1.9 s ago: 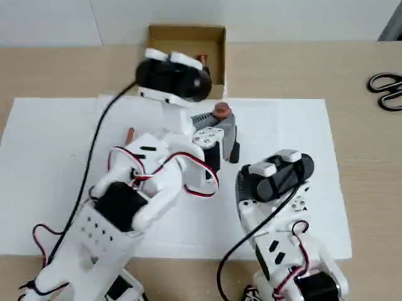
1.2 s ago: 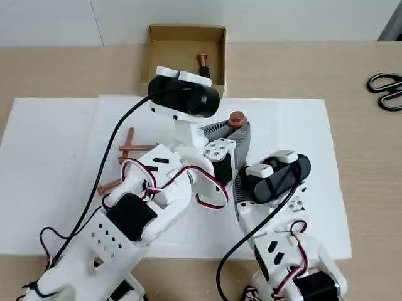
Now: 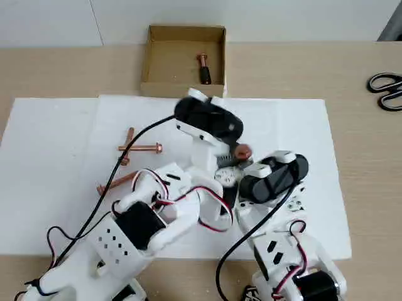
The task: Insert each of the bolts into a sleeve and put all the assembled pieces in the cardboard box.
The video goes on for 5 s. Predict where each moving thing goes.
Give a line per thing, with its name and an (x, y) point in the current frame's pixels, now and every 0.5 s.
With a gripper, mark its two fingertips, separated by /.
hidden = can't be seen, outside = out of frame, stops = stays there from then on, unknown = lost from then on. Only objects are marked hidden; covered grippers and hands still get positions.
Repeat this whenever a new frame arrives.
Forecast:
copper bolt: (242, 155) (245, 160) (247, 165) hidden hidden (202, 66) (198, 66) (198, 66) (202, 66) (206, 66) (207, 66)
black sleeve: hidden hidden (247, 172) hidden hidden (202, 76) (197, 75) (196, 75) (200, 76) (204, 76) (206, 76)
assembled bolt and sleeve: (204, 69) (204, 69) (204, 69) (204, 69) hidden hidden hidden (215, 71) stops
left gripper: (236, 156)/(249, 158) (184, 140)/(213, 140) (131, 124)/(177, 123) (97, 135)/(141, 133) (85, 144)/(127, 143) (86, 148)/(128, 148) (87, 149)/(128, 151) (88, 151)/(128, 154) (90, 154)/(129, 157) (91, 156)/(130, 160) (91, 157)/(130, 162)
right gripper: (239, 174)/(252, 169) (240, 172)/(254, 167) (240, 169)/(255, 165) (235, 97)/(249, 93) (221, 61)/(234, 58) (206, 56)/(219, 54) (209, 37)/(230, 35) (213, 43)/(239, 40) (217, 84)/(243, 82) (221, 125)/(248, 124) (223, 147)/(250, 144)

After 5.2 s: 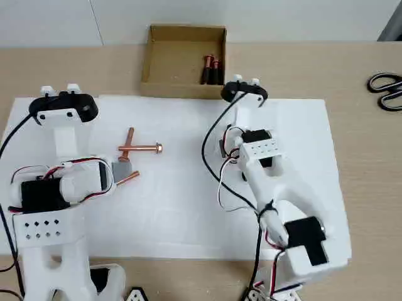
black sleeve: (234, 152) (234, 152) hidden hidden (232, 179) (232, 186) (232, 186) (230, 181) (230, 176) (234, 170) (238, 164)
left gripper: (92, 157)/(131, 163) (92, 158)/(131, 165) (92, 158)/(131, 165) (92, 158)/(131, 165) (92, 158)/(131, 165) (92, 158)/(131, 165) (92, 158)/(131, 165) (91, 157)/(129, 164) (97, 154)/(130, 163) (113, 147)/(136, 162) (130, 140)/(143, 161)
right gripper: (224, 150)/(249, 146) (228, 148)/(249, 147) (225, 143)/(248, 142) (221, 159)/(245, 155) (218, 174)/(243, 167) (221, 183)/(244, 176) (223, 187)/(241, 182) (221, 183)/(237, 178) (222, 178)/(237, 173) (226, 172)/(241, 168) (230, 166)/(245, 162)

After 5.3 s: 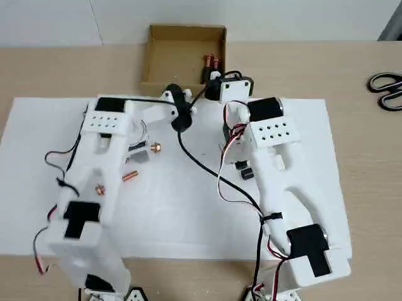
copper bolt: (141, 148) (141, 148) hidden hidden (154, 89) (187, 95) (220, 102) (227, 103) (227, 103) (234, 114) (238, 115)
black sleeve: (240, 160) (240, 160) (240, 160) hidden (258, 147) (251, 155) (243, 163) (237, 167) stops
left gripper: (140, 135)/(146, 160) (146, 139)/(148, 159) (149, 136)/(151, 144) (144, 99)/(154, 106) (146, 84)/(164, 85) (180, 91)/(196, 92) (213, 98)/(229, 99) (221, 101)/(236, 101) (220, 101)/(235, 101) (227, 111)/(242, 111) (231, 113)/(246, 113)
right gripper: (232, 162)/(247, 159) (232, 162)/(247, 159) (233, 158)/(248, 154) (236, 141)/(253, 137) (248, 153)/(266, 149) (241, 159)/(258, 155) (233, 166)/(250, 161) (227, 170)/(244, 164) stops

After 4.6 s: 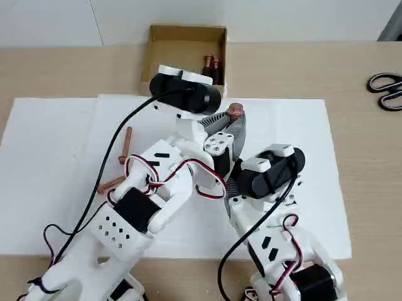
copper bolt: (235, 116) (238, 115) (240, 117) (238, 126) (233, 145) (234, 155) (235, 159) (235, 164) hidden hidden hidden
left gripper: (229, 114)/(243, 114) (232, 112)/(247, 113) (234, 114)/(249, 115) (231, 124)/(247, 125) (227, 144)/(242, 146) (226, 154)/(242, 158) (209, 148)/(234, 155) (173, 140)/(212, 152) (133, 152)/(171, 160) (92, 164)/(131, 168) (84, 167)/(122, 170)
right gripper: (227, 169)/(244, 164) (227, 169)/(244, 164) (227, 169)/(244, 164) (226, 169)/(243, 164) (225, 169)/(241, 163) (225, 169)/(241, 163) (225, 169)/(241, 163) (223, 160)/(240, 155) (209, 113)/(224, 109) (195, 66)/(209, 63) (185, 52)/(207, 50)

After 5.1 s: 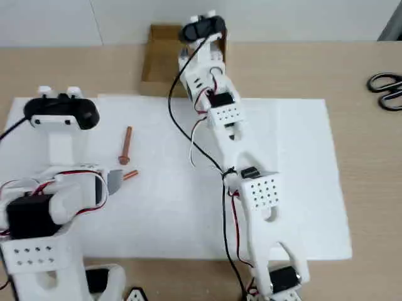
right gripper: (183, 50)/(207, 50) (187, 36)/(212, 32) (229, 42)/(258, 39) (234, 103)/(262, 100) (230, 135)/(256, 132) (221, 139)/(245, 135) (218, 130)/(242, 126) (221, 128)/(240, 125) (222, 132)/(239, 129) (222, 133)/(239, 130) (220, 136)/(237, 132)

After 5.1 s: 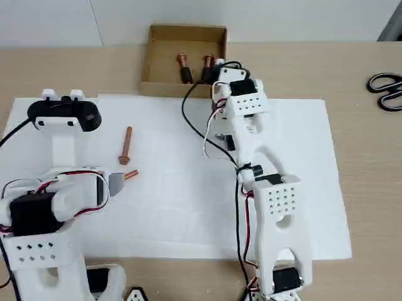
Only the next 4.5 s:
black sleeve: (229, 141) (231, 141) (243, 129) (251, 119) (250, 119) (248, 119) (246, 119) hidden hidden hidden
copper bolt: (126, 146) (126, 146) (126, 146) (126, 146) (130, 145) (137, 143) (144, 140) (152, 143) (160, 147) (169, 151)
left gripper: (85, 168)/(124, 174) (85, 168)/(124, 174) (87, 169)/(125, 174) (94, 163)/(127, 168) (108, 153)/(134, 159) (123, 143)/(144, 149) (138, 134)/(153, 140) (146, 133)/(166, 134) (153, 133)/(179, 129) (159, 134)/(193, 123)
right gripper: (220, 137)/(237, 133) (222, 136)/(238, 133) (234, 124)/(250, 121) (242, 115)/(258, 113) (241, 114)/(257, 112) (239, 114)/(255, 113) (237, 115)/(253, 113) (249, 108)/(265, 107) (264, 100)/(281, 99) (279, 91)/(296, 92)

